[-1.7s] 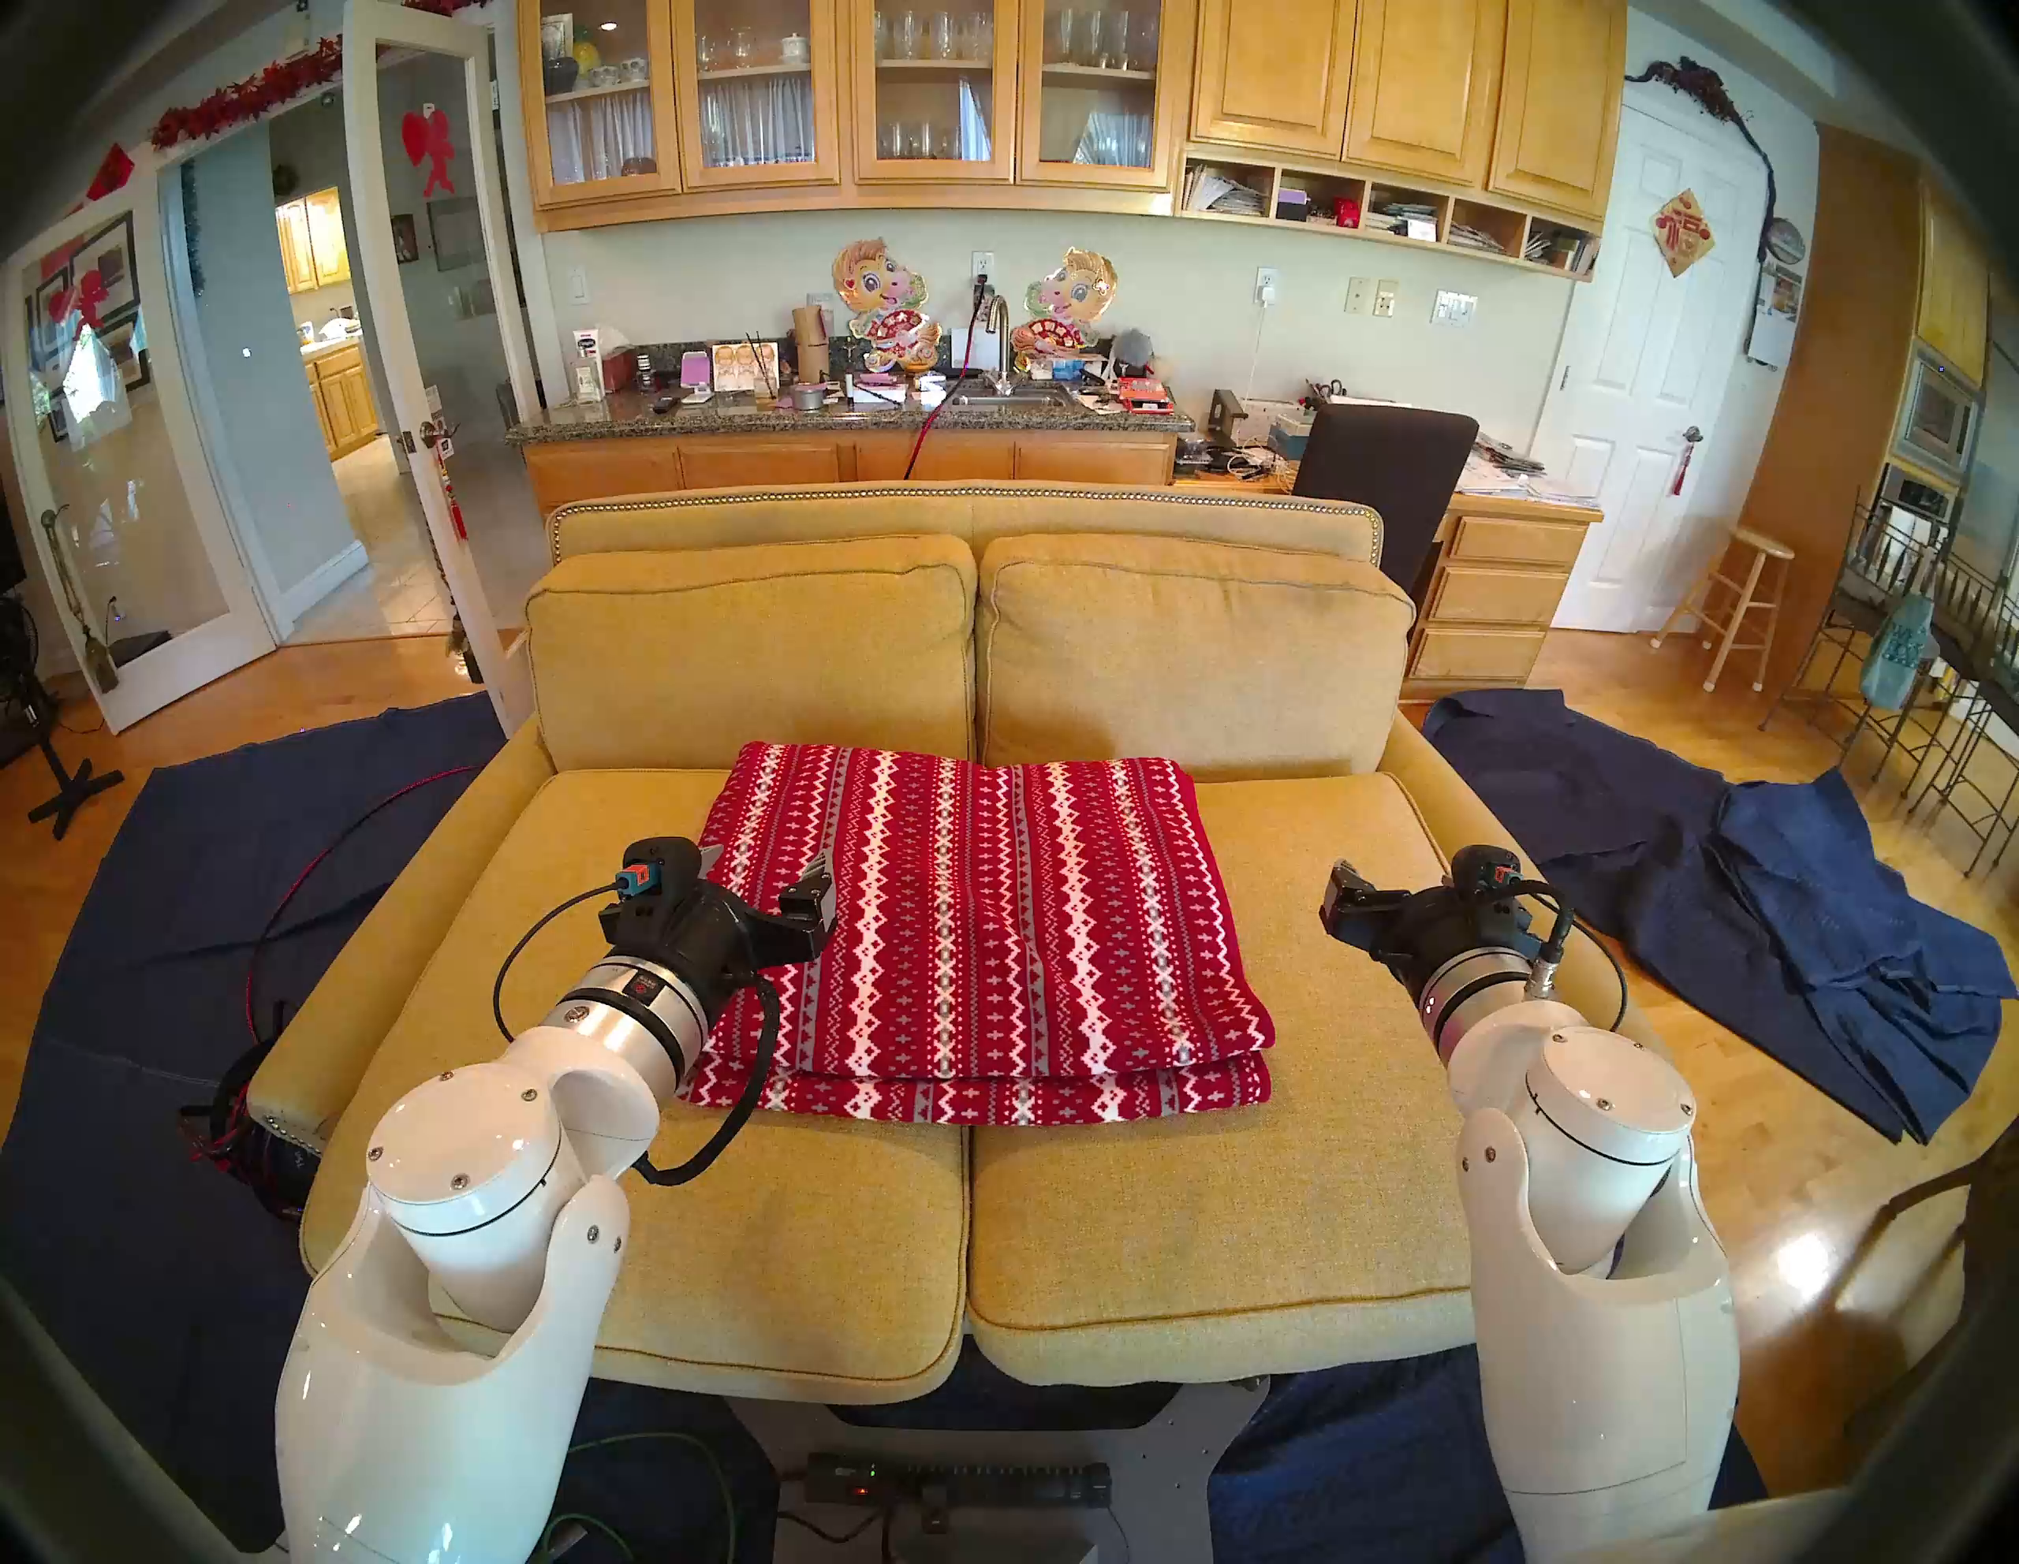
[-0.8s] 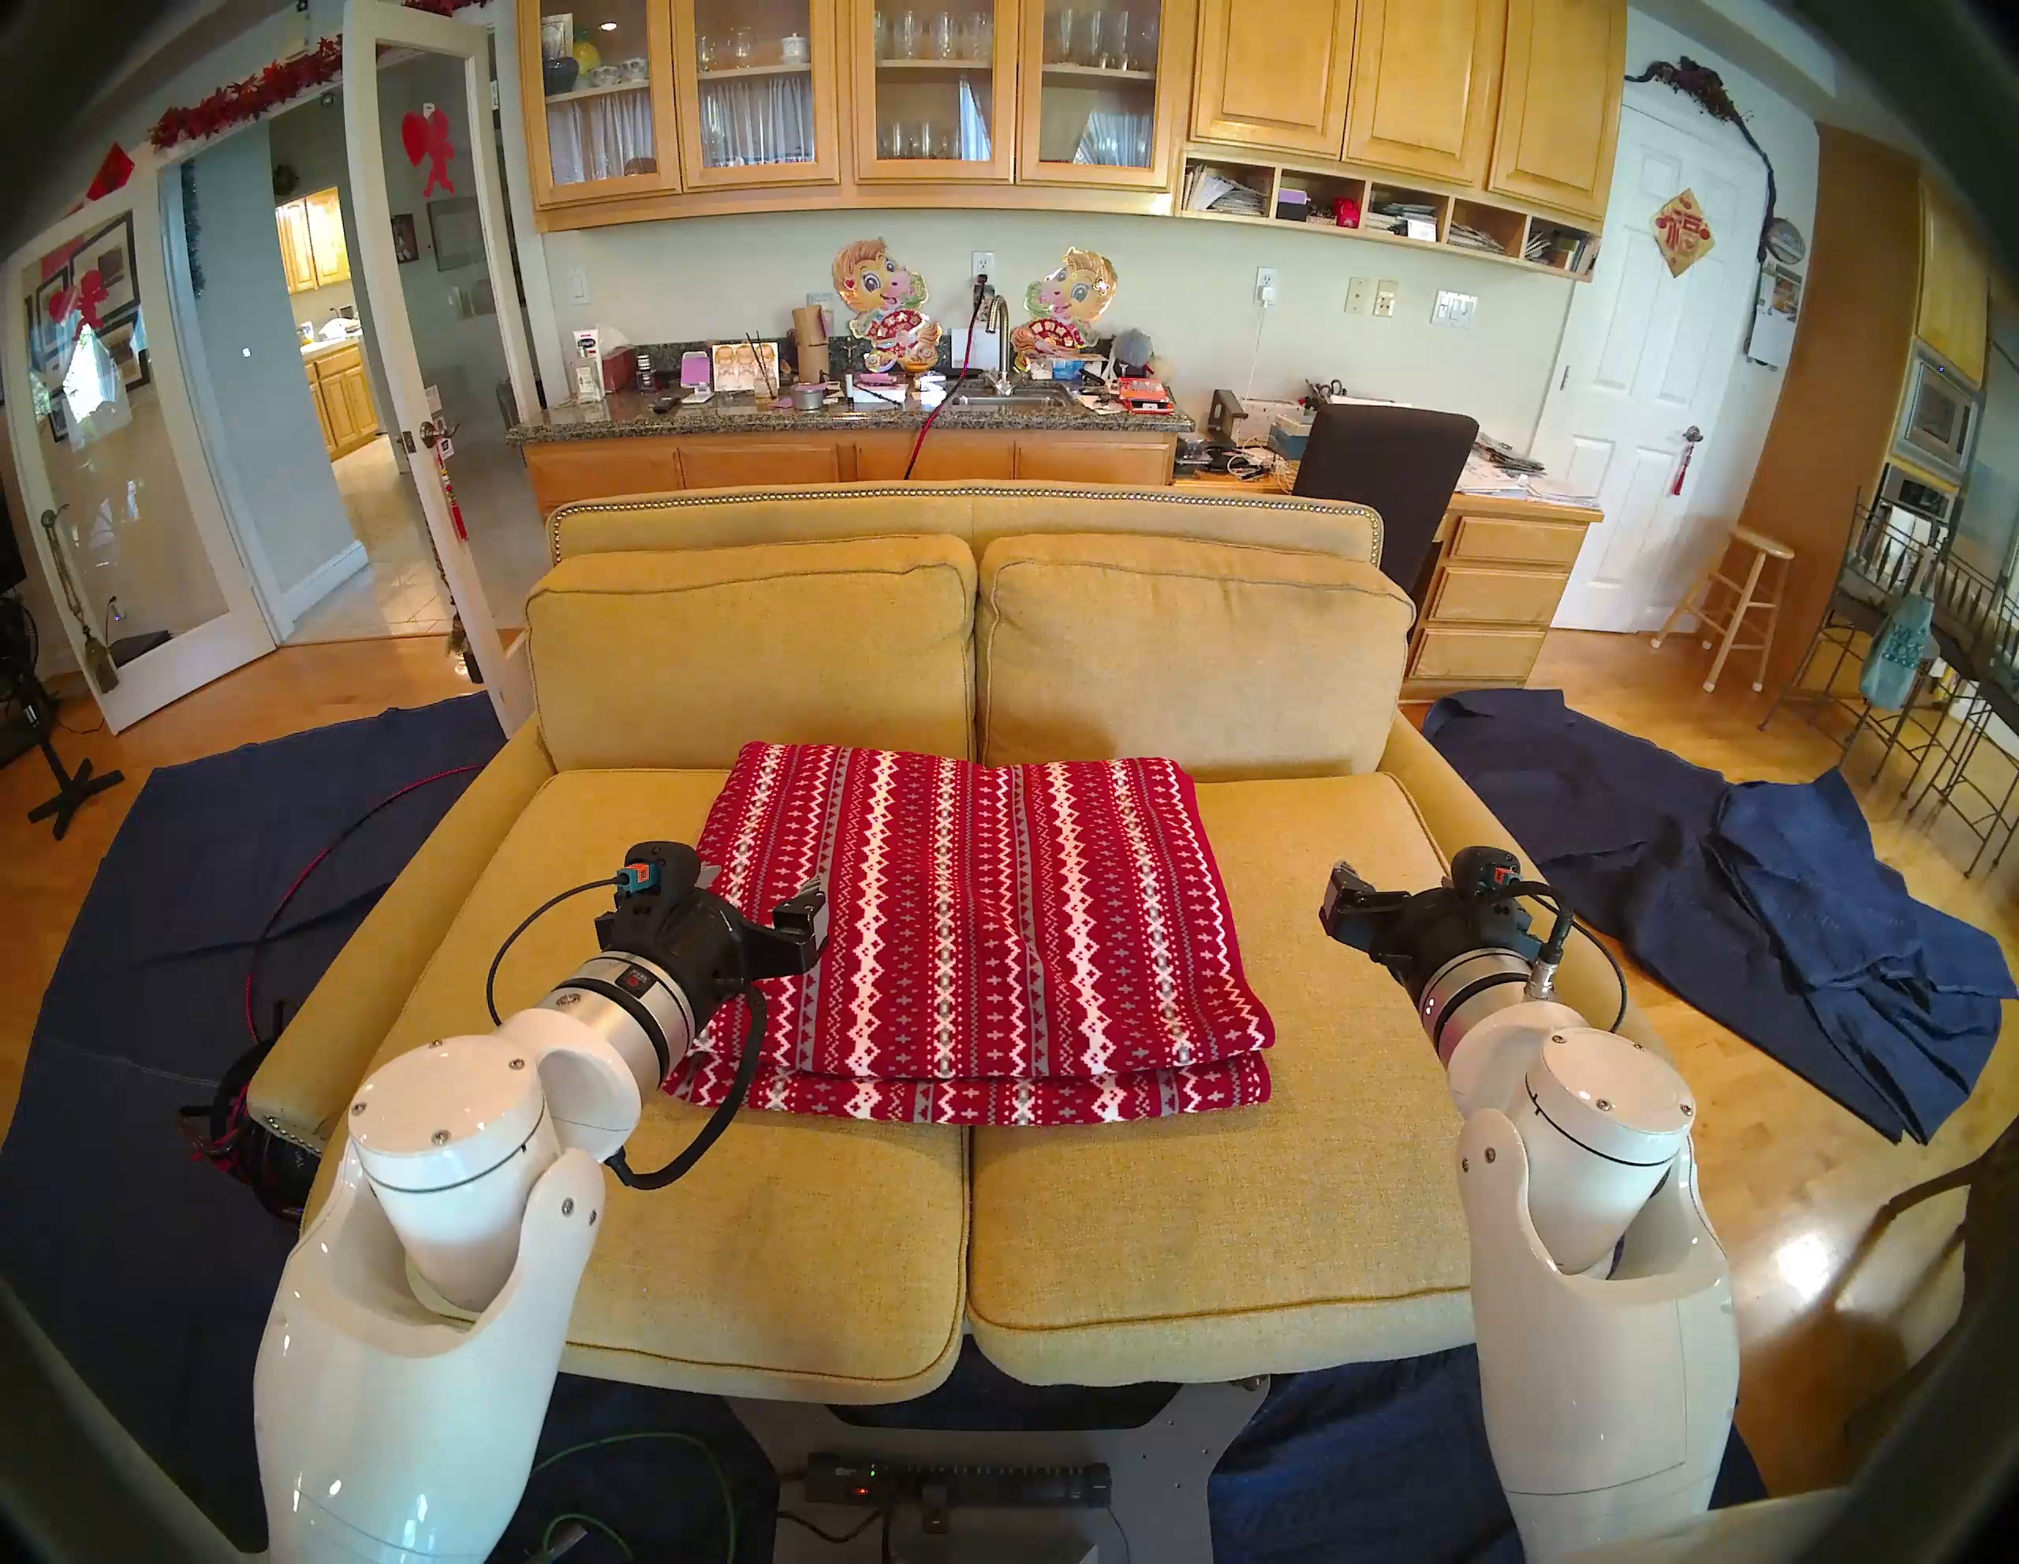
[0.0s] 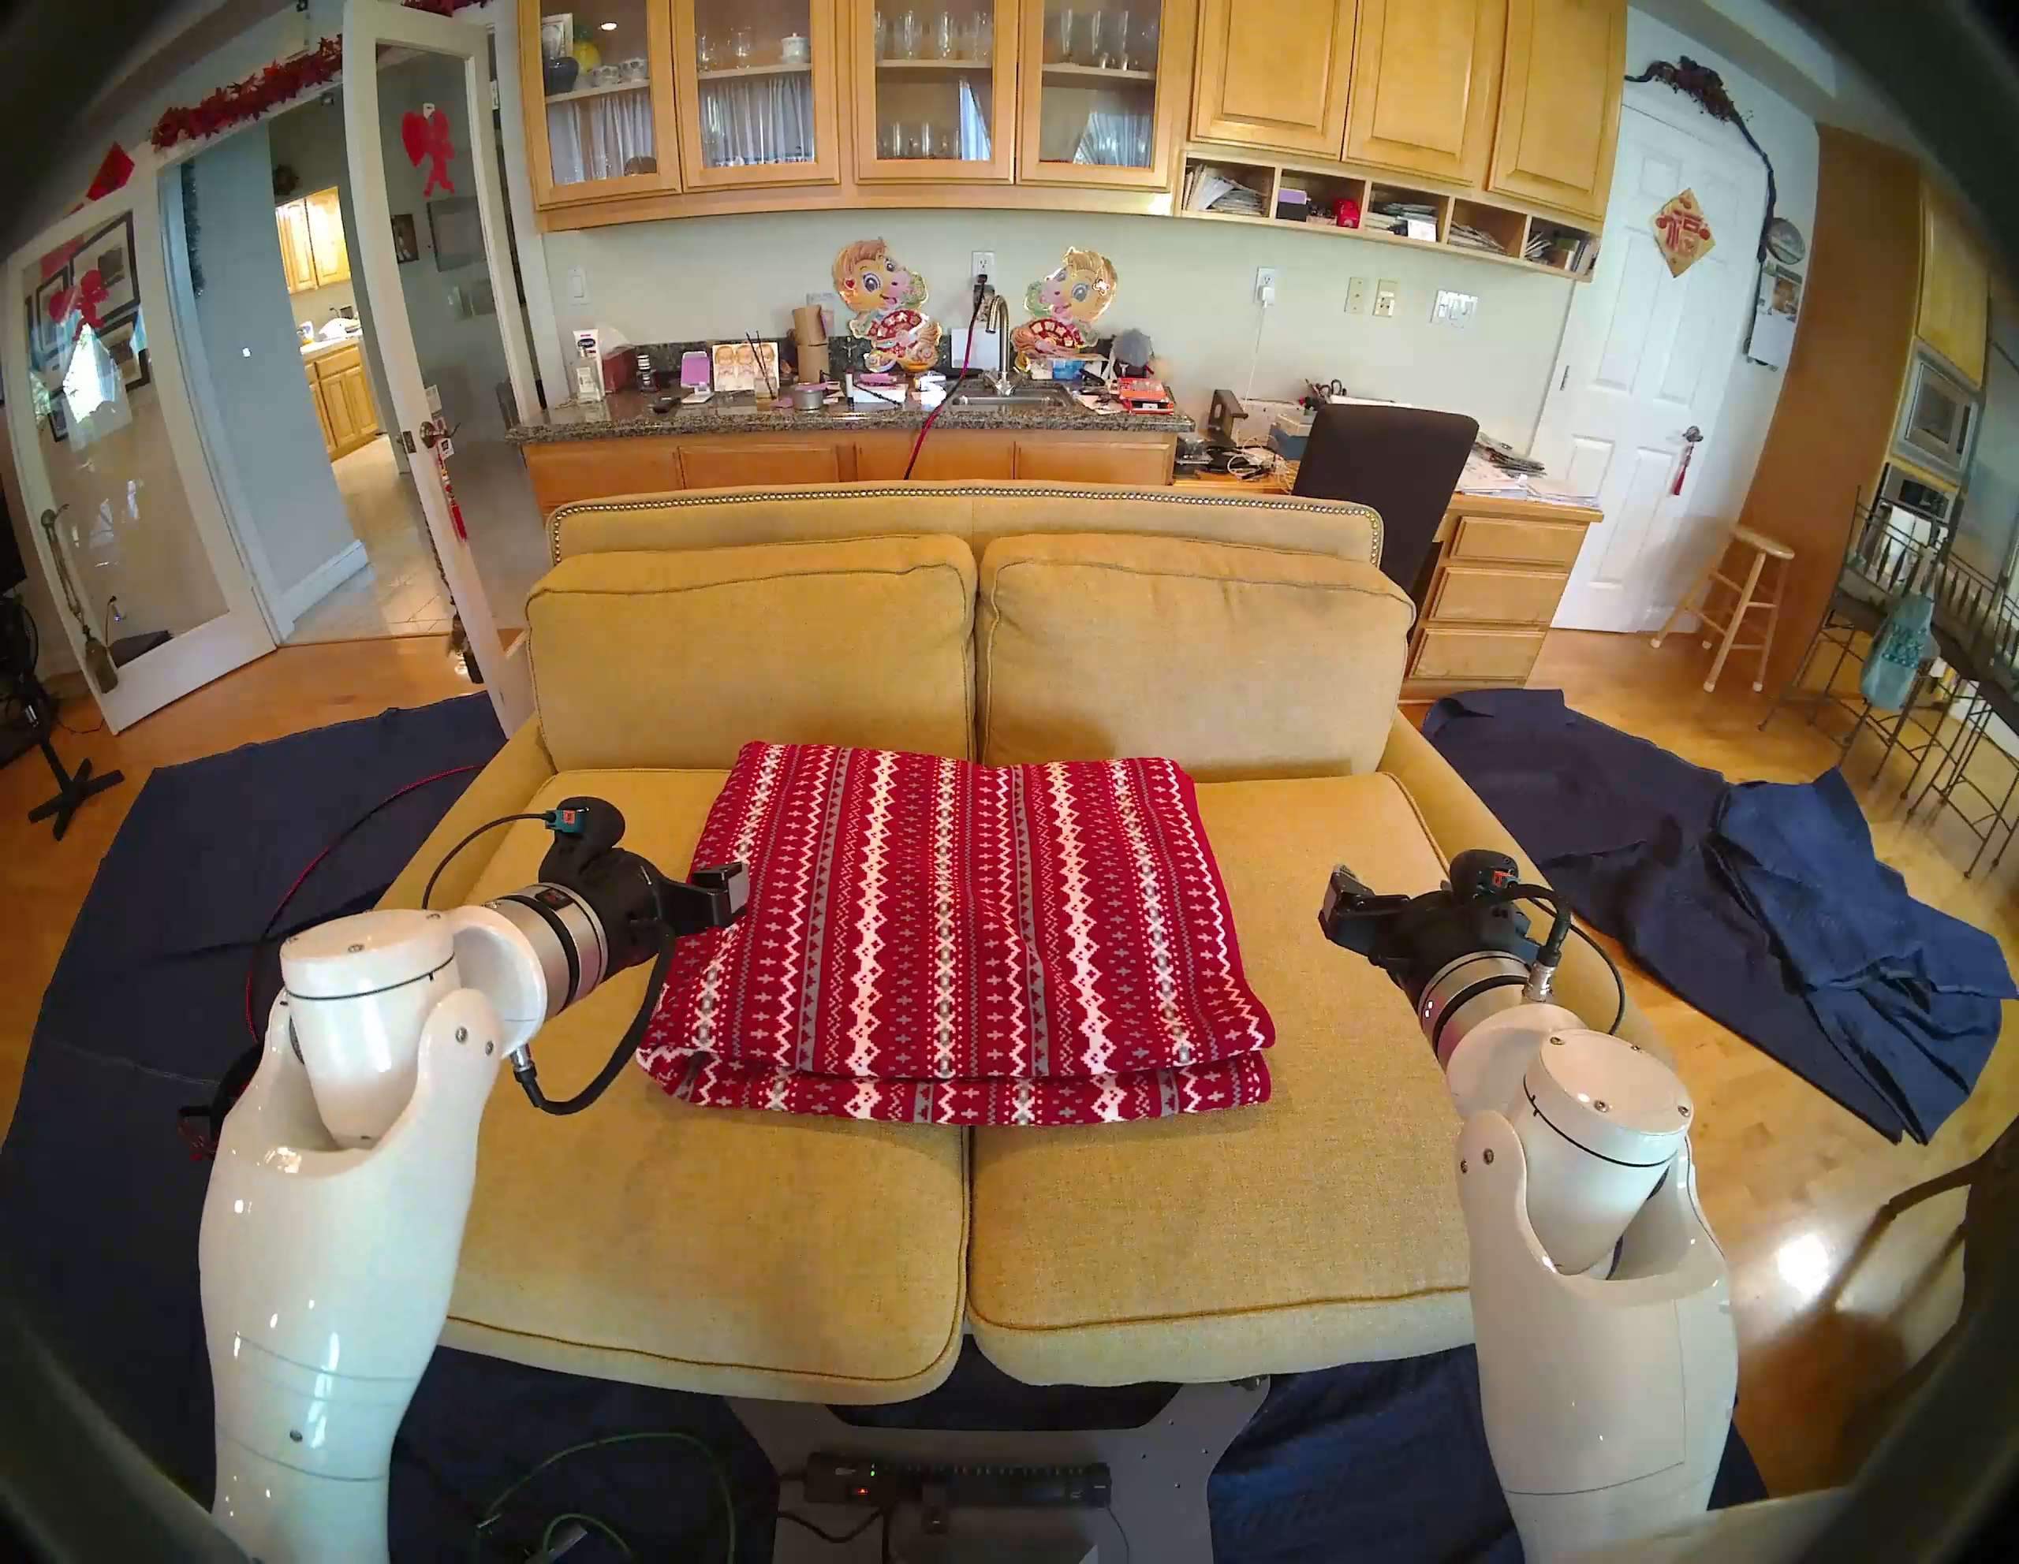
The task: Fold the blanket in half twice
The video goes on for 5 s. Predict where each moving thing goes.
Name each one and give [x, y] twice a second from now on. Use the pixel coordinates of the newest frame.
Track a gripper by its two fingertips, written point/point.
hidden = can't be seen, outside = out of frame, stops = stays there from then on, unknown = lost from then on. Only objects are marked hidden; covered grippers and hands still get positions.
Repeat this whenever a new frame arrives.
robot's left gripper: [630, 874]/[722, 876] [607, 881]/[692, 877] [582, 874]/[663, 864] [565, 874]/[640, 854] [587, 902]/[653, 874] [613, 904]/[672, 869] [640, 903]/[691, 863] [648, 898]/[695, 856] [655, 898]/[704, 863] [666, 906]/[711, 874] [671, 913]/[715, 887]

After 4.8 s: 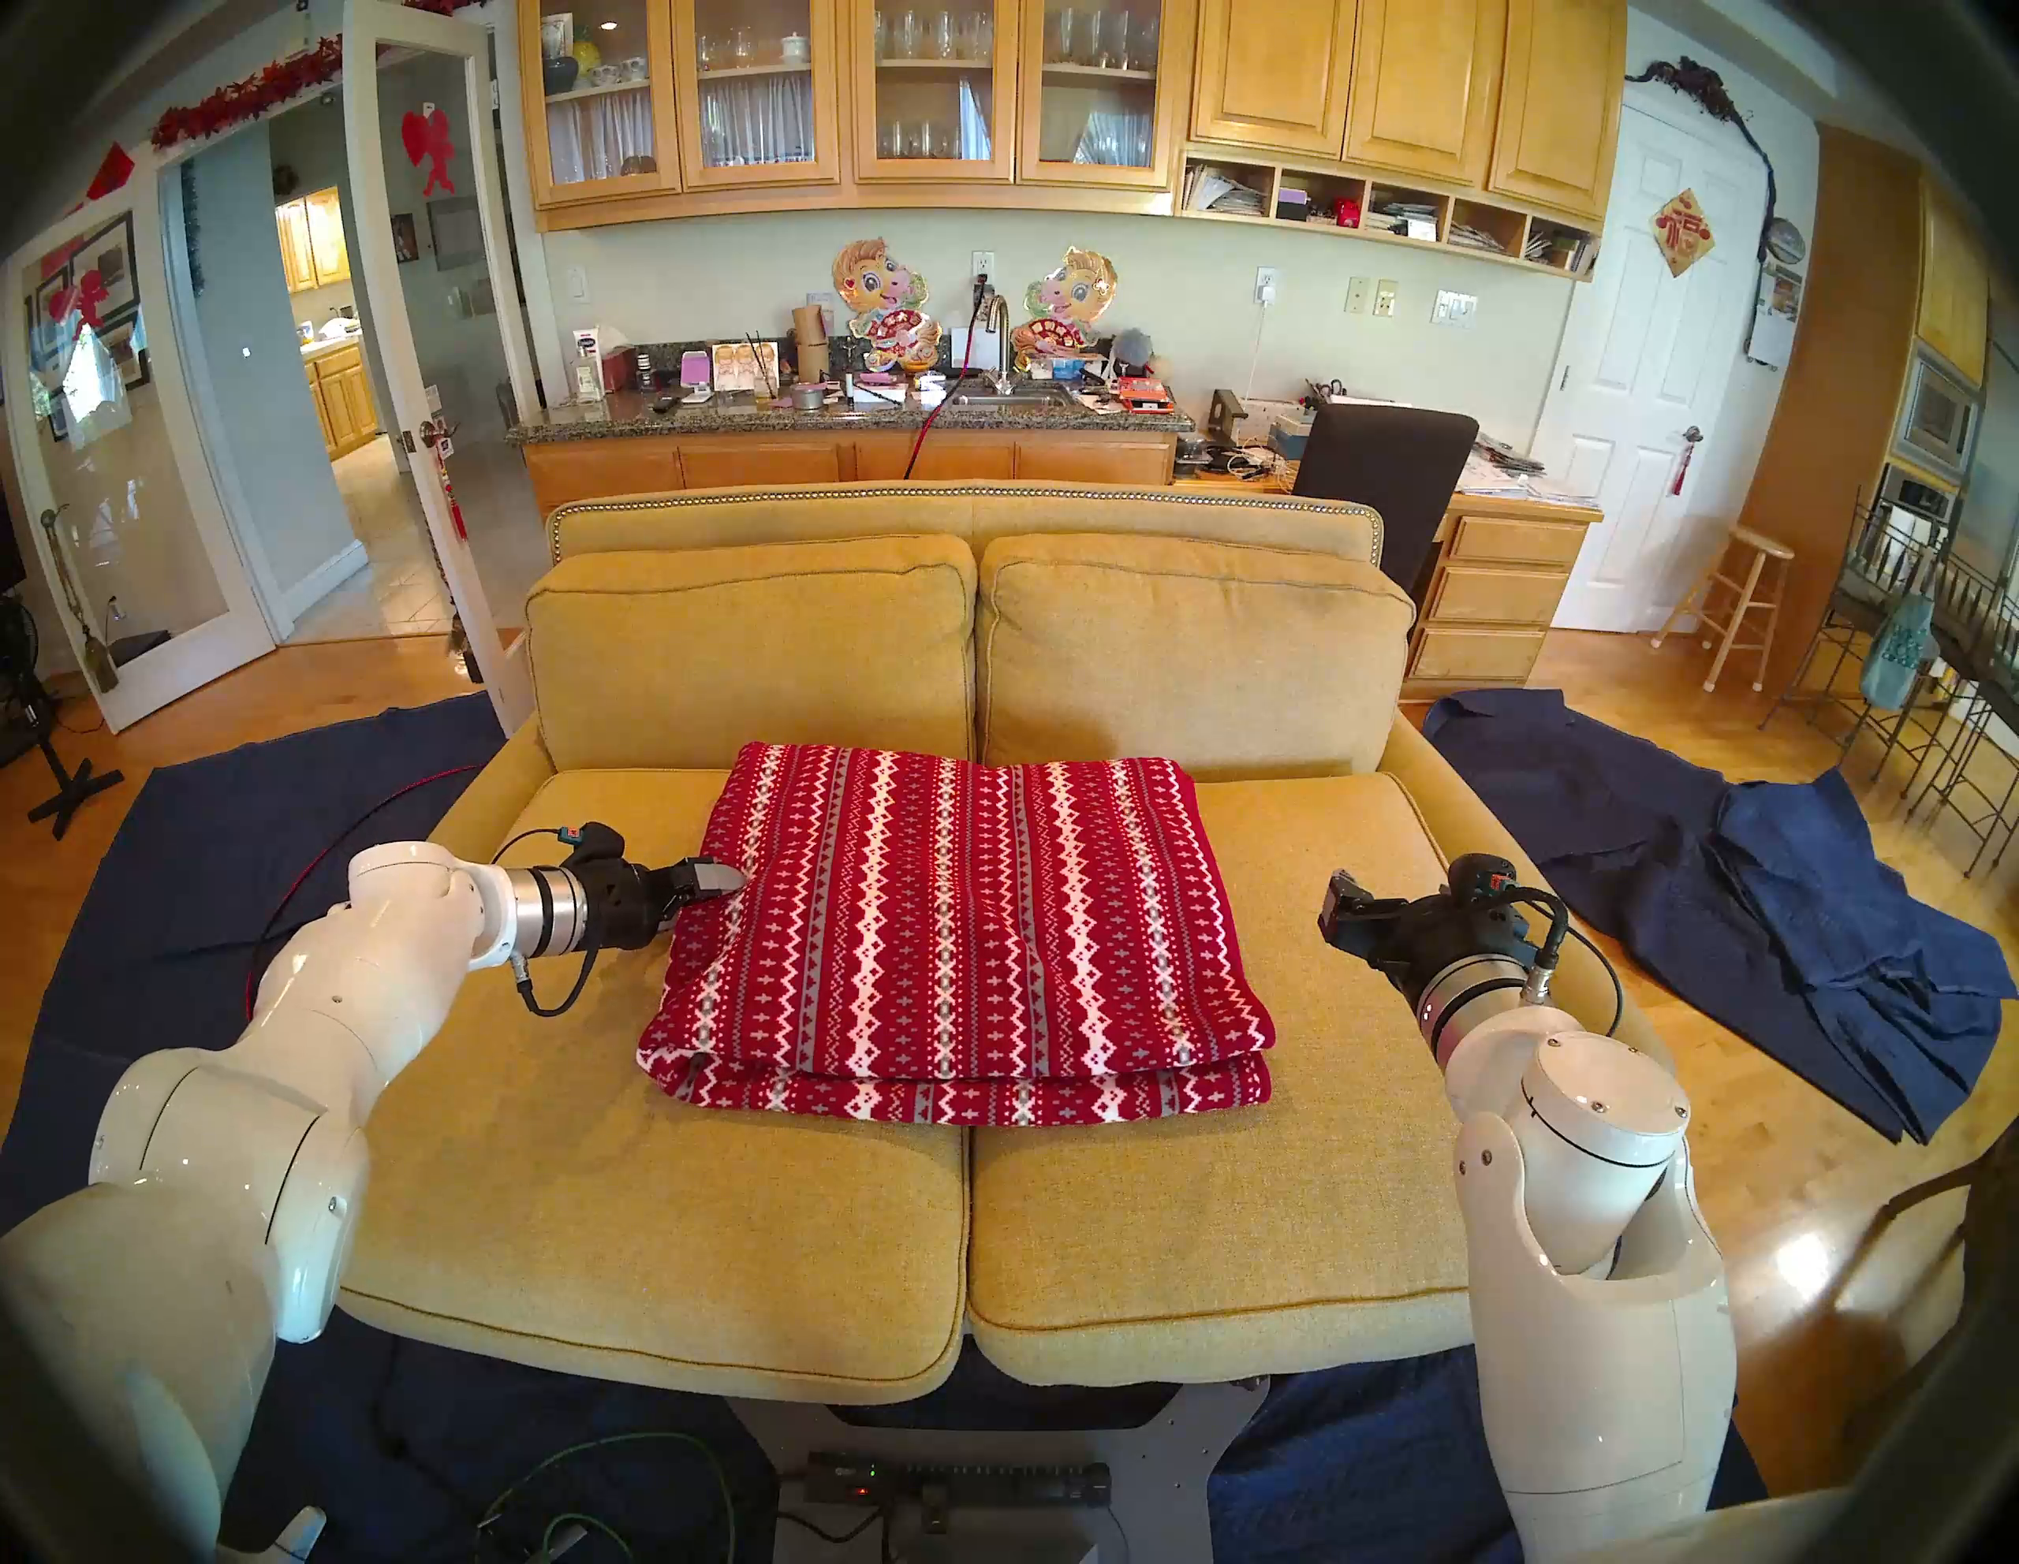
robot's left gripper: [670, 912]/[714, 884] [672, 911]/[718, 890] [672, 892]/[722, 884] [656, 870]/[707, 866] [640, 890]/[691, 879] [654, 905]/[705, 887] [663, 907]/[713, 886] [691, 911]/[737, 890] [703, 915]/[748, 893] [721, 904]/[731, 899] [700, 876]/[709, 870]

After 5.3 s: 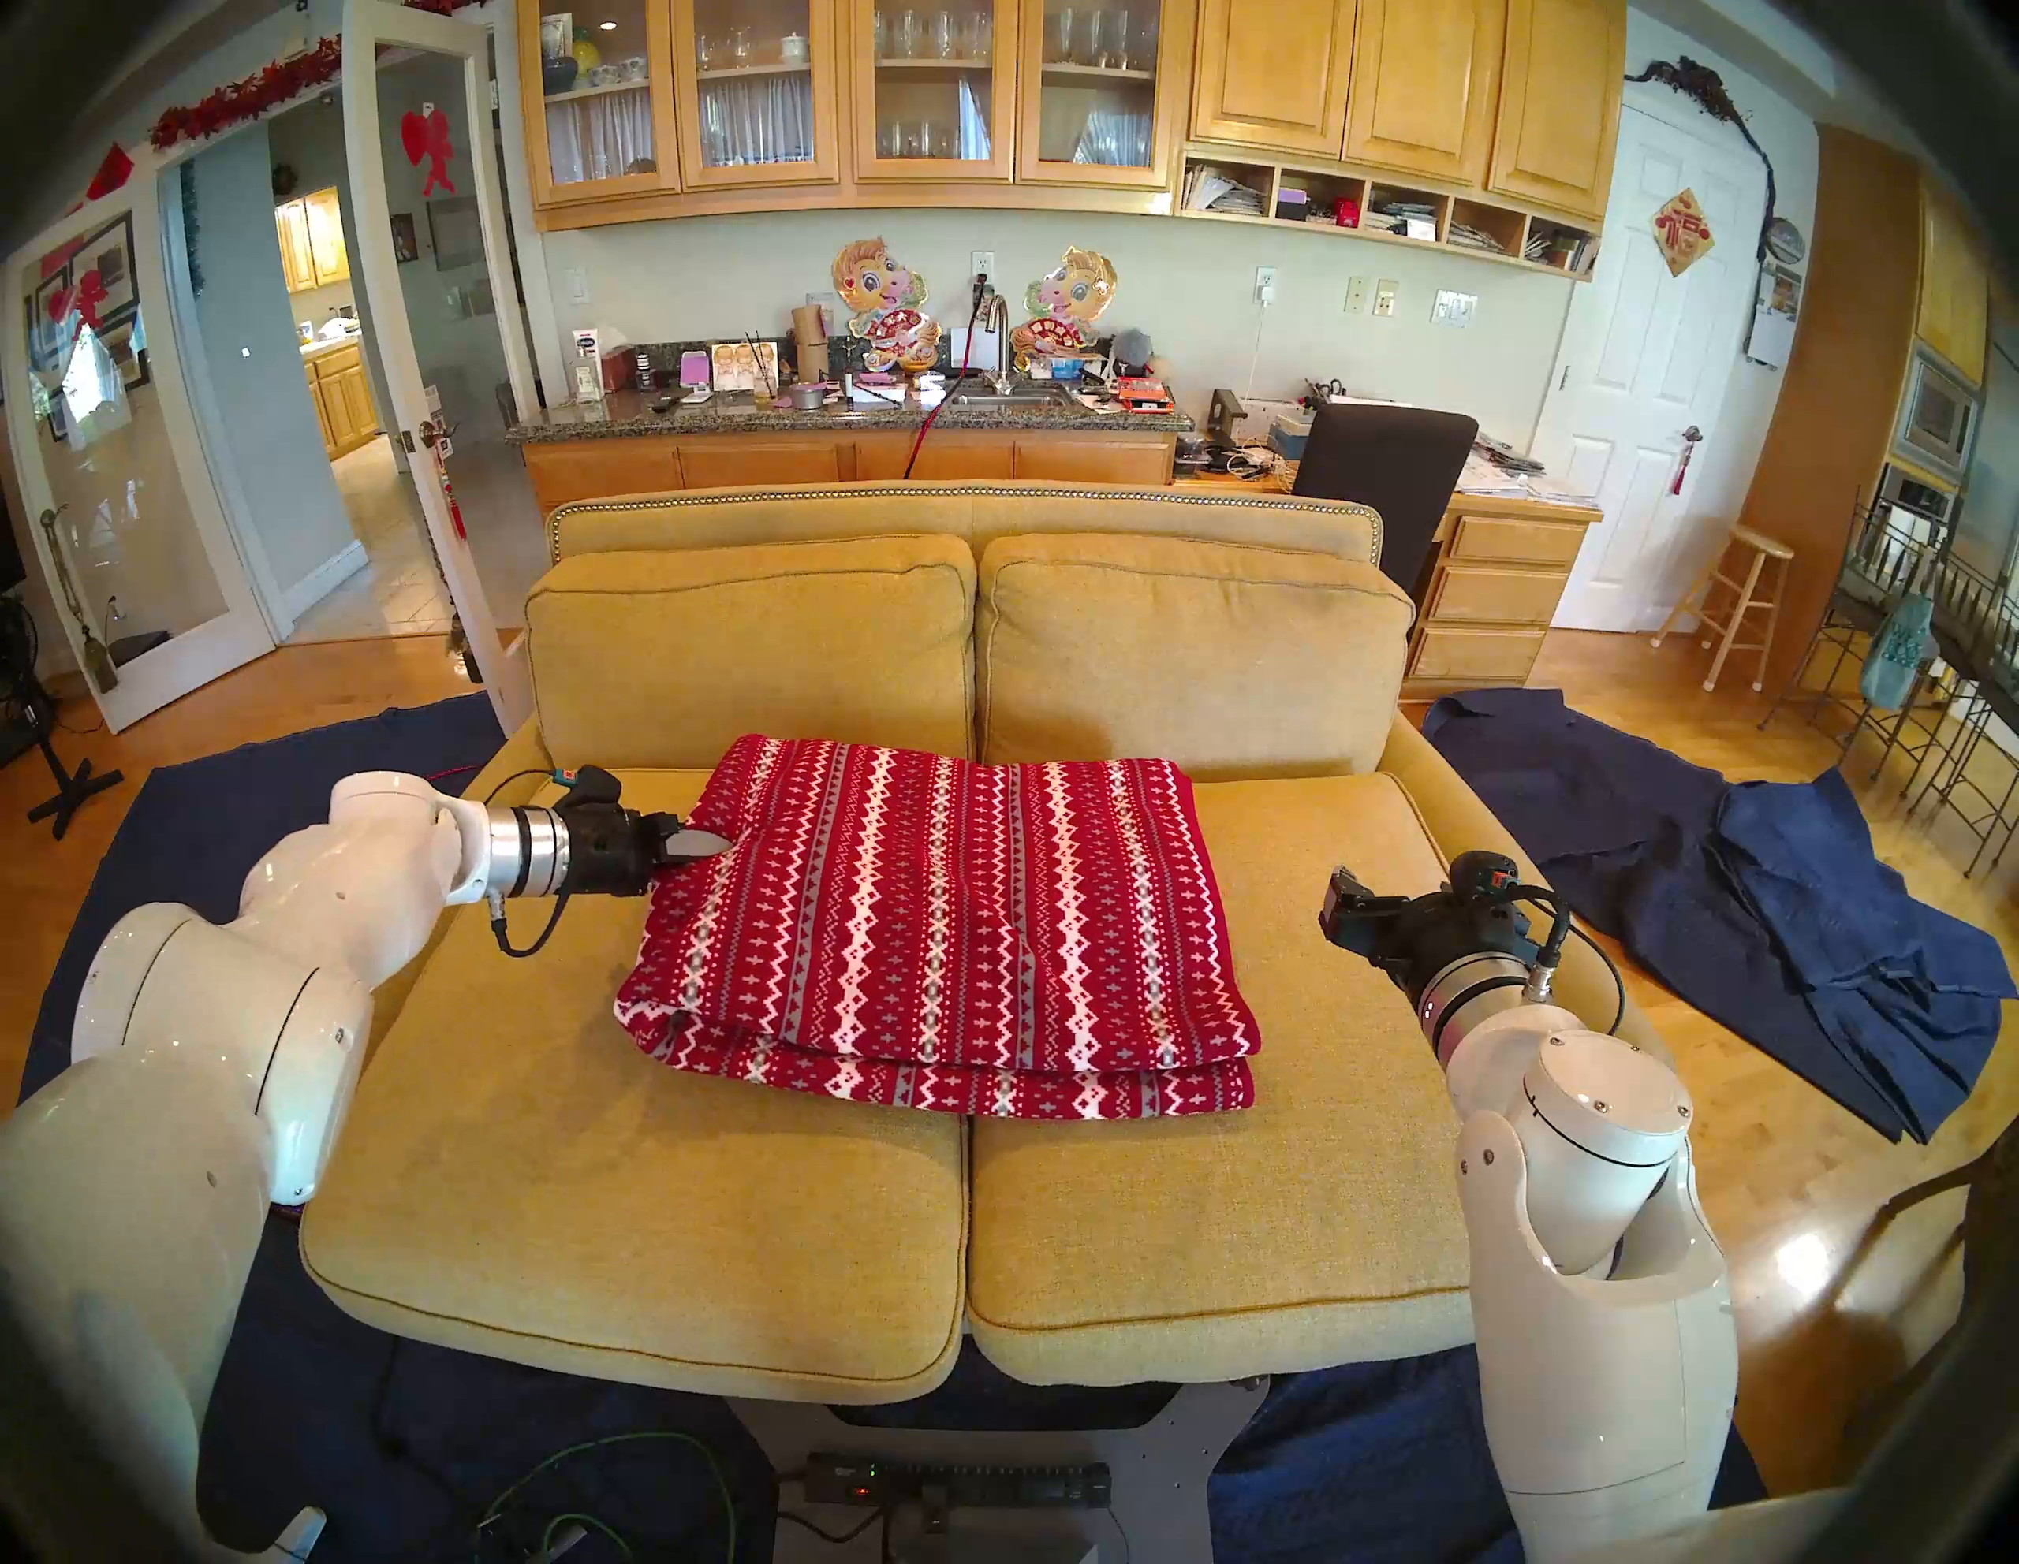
red patterned blanket: [940, 921] [887, 914] [808, 911] [779, 902] [804, 902] [830, 902] [861, 904] [886, 913] [902, 922] stops
robot's left gripper: [688, 853]/[695, 848] [640, 824]/[647, 819] [566, 801]/[574, 796] [548, 756]/[555, 752] [639, 721]/[645, 720] [724, 721]/[731, 723] [814, 750]/[821, 755] [883, 815]/[889, 821] [913, 864]/[920, 872] [896, 832]/[906, 841] [916, 817]/[927, 825]

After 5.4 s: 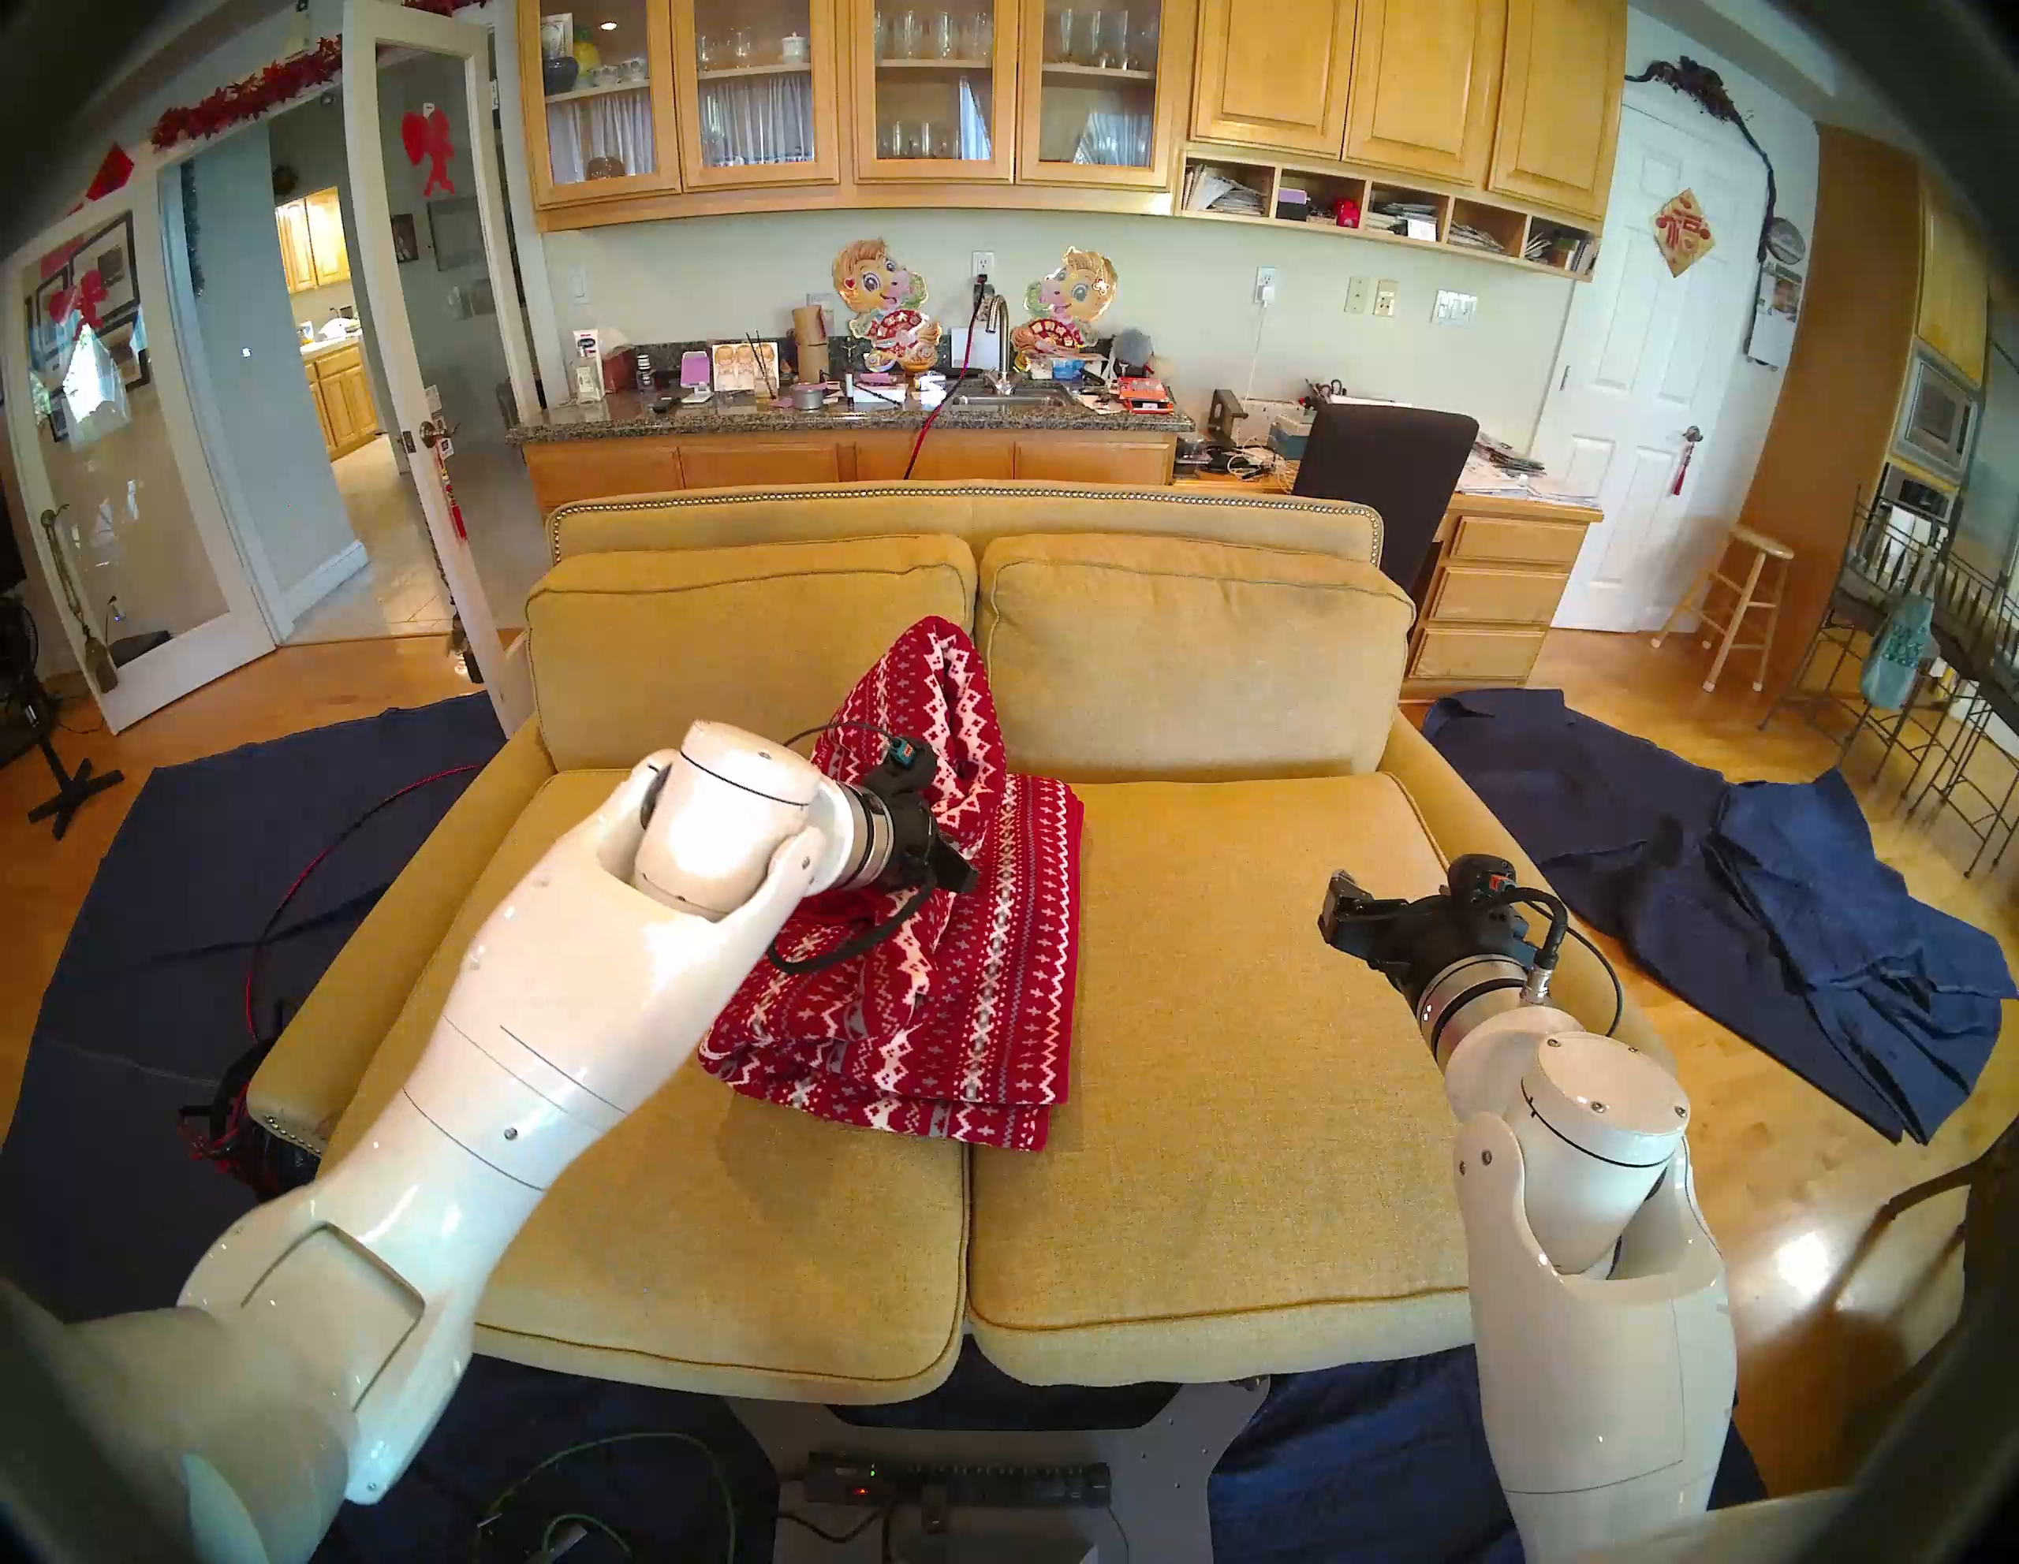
robot's left gripper: [926, 834]/[938, 841] [933, 869]/[946, 875] [944, 881]/[959, 884] [961, 885]/[976, 888] [978, 905]/[993, 907] [986, 921]/[1001, 923] [974, 922]/[1058, 930] [982, 920]/[1068, 926] [998, 927]/[1087, 933] [962, 868]/[1051, 869] [913, 832]/[999, 829]

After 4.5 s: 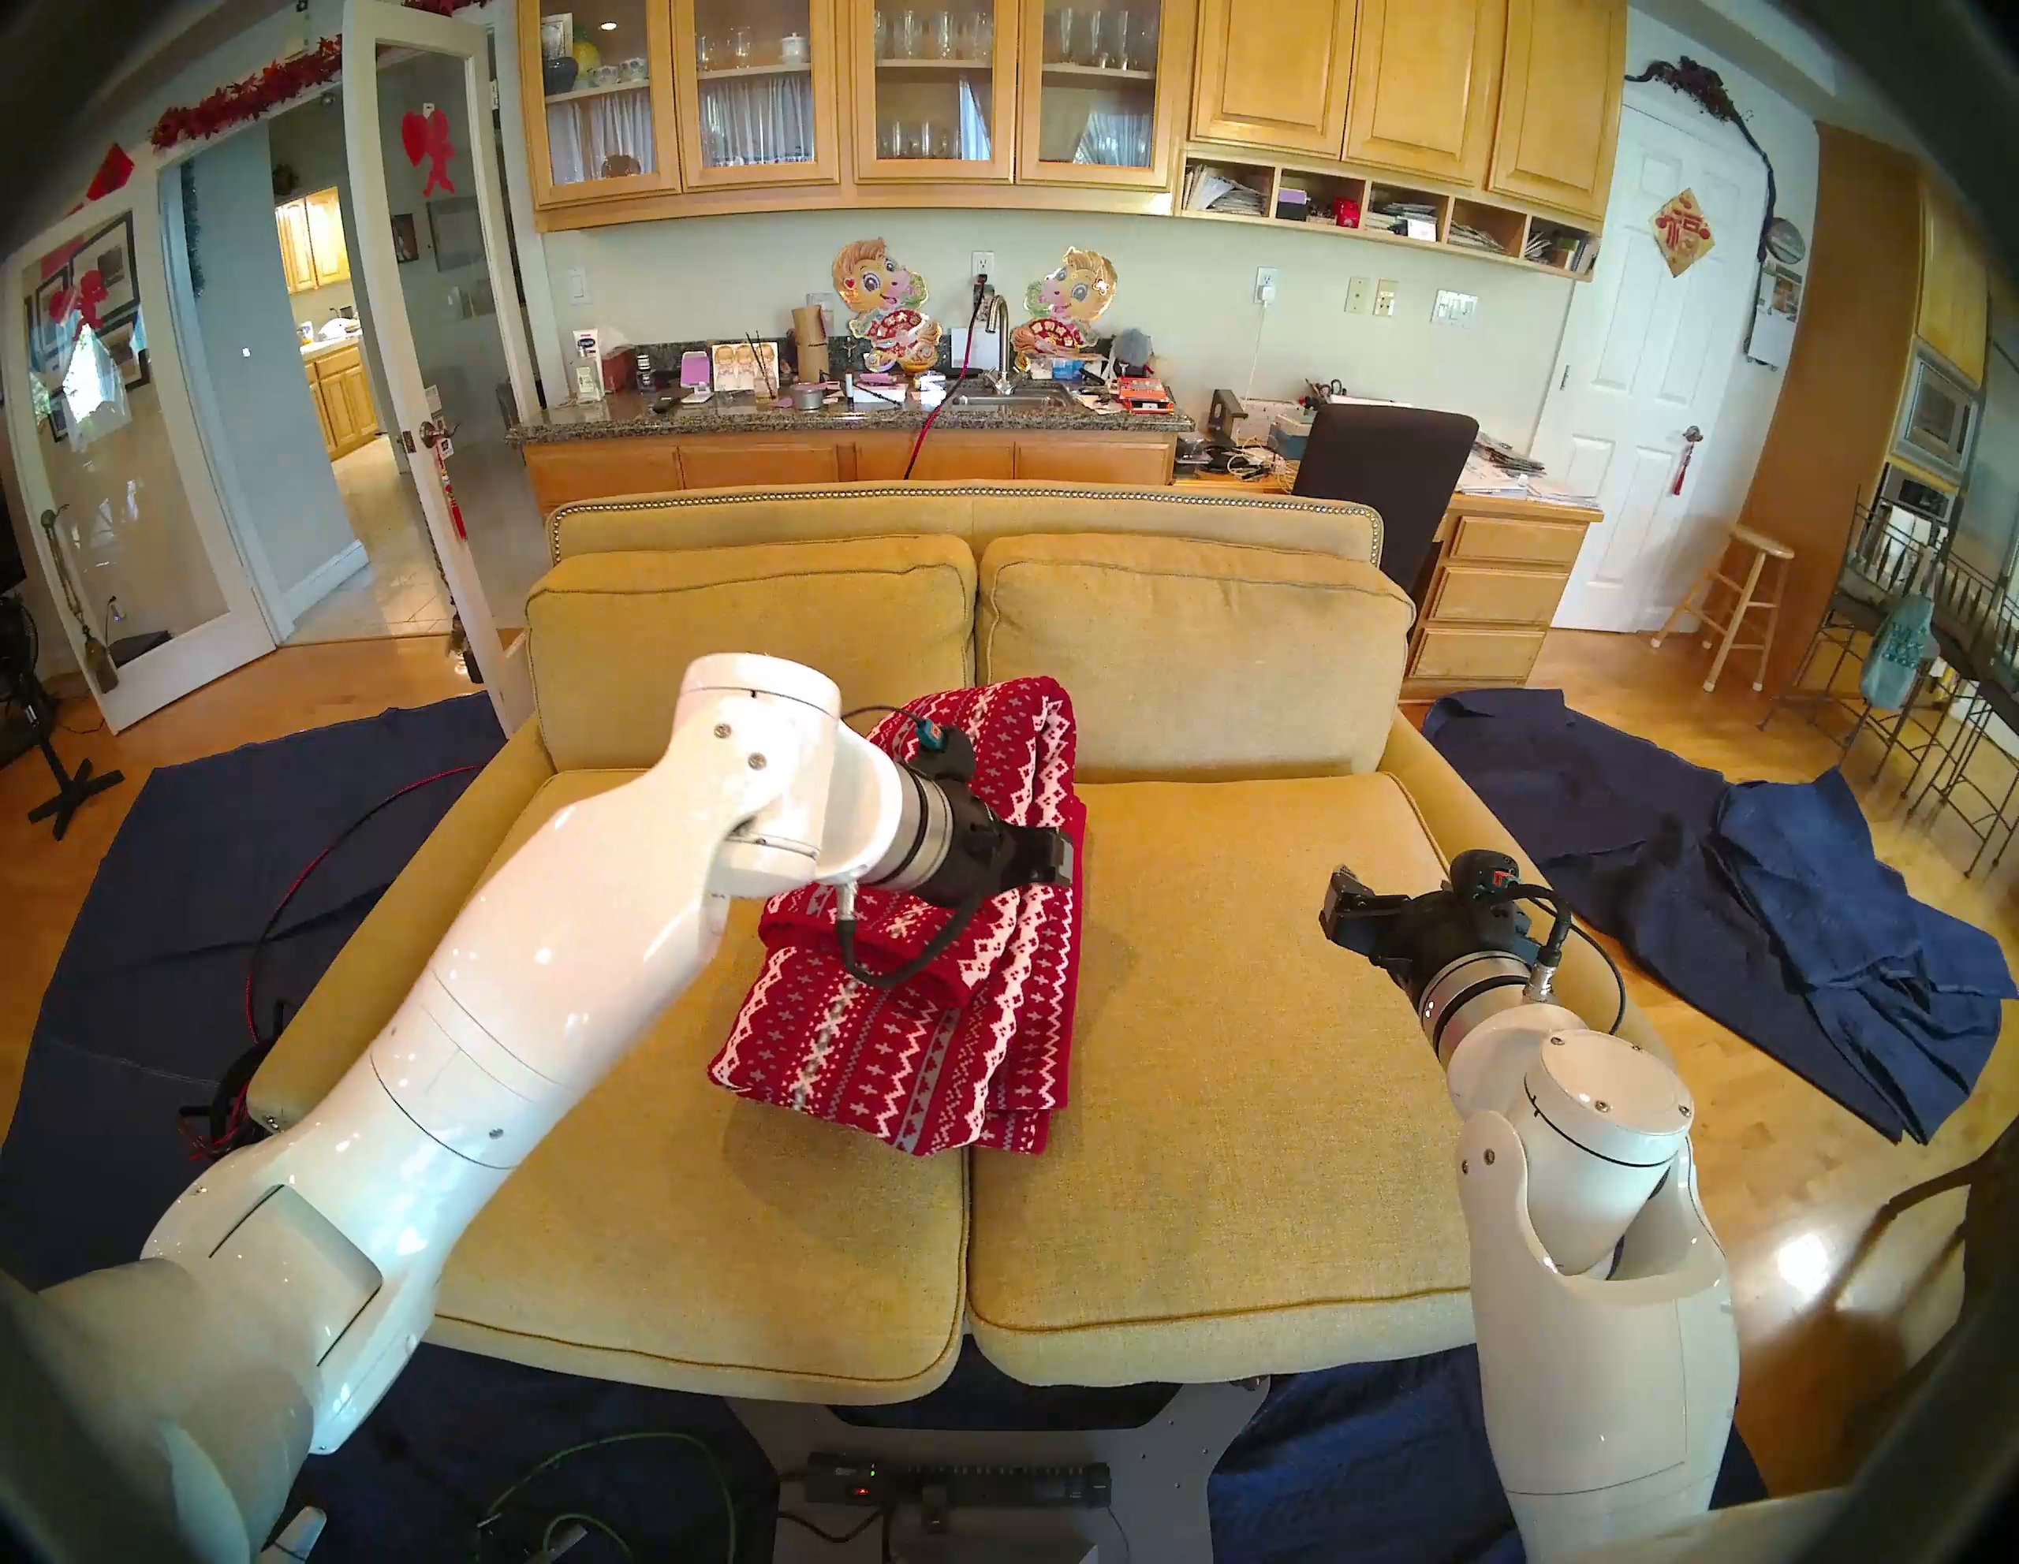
robot's left gripper: [962, 868]/[1051, 869] [913, 832]/[999, 829] [931, 757]/[1017, 748] [948, 715]/[1034, 708] [946, 687]/[1029, 682] [948, 685]/[1025, 679] [940, 714]/[1012, 714] [972, 762]/[1044, 771] [963, 808]/[1035, 822] [969, 829]/[1041, 847] [974, 849]/[1046, 874]

